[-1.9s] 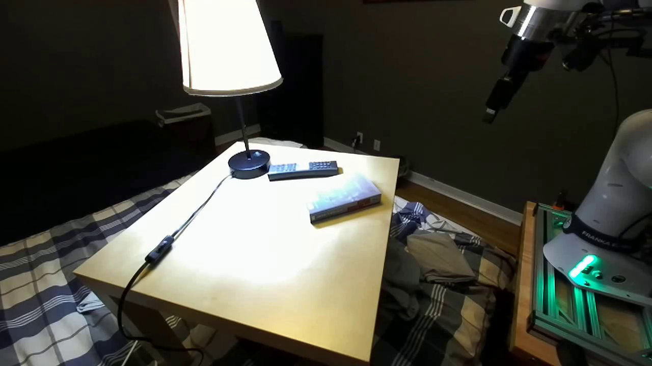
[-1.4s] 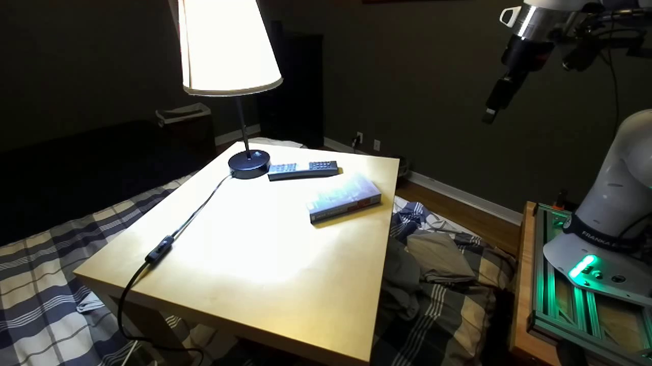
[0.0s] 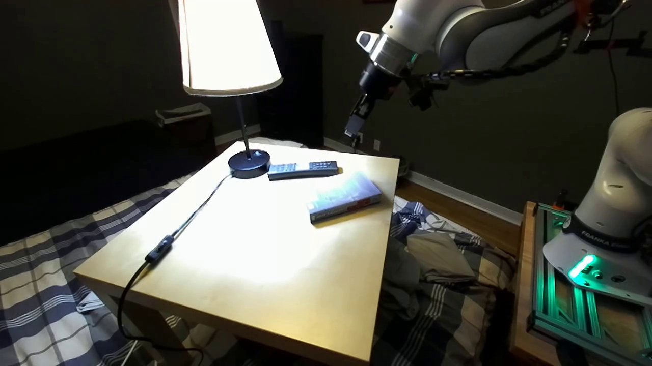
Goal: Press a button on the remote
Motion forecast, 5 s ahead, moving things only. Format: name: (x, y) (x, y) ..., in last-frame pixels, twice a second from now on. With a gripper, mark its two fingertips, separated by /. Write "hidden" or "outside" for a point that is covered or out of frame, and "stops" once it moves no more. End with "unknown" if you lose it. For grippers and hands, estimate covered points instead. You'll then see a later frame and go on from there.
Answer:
gripper: (347, 136)/(345, 142) (318, 141)/(318, 141) (315, 151)/(315, 151) (314, 153)/(314, 153) (314, 153)/(314, 153) (315, 152)/(314, 153) (314, 153)/(314, 153) (314, 157)/(314, 157) stops

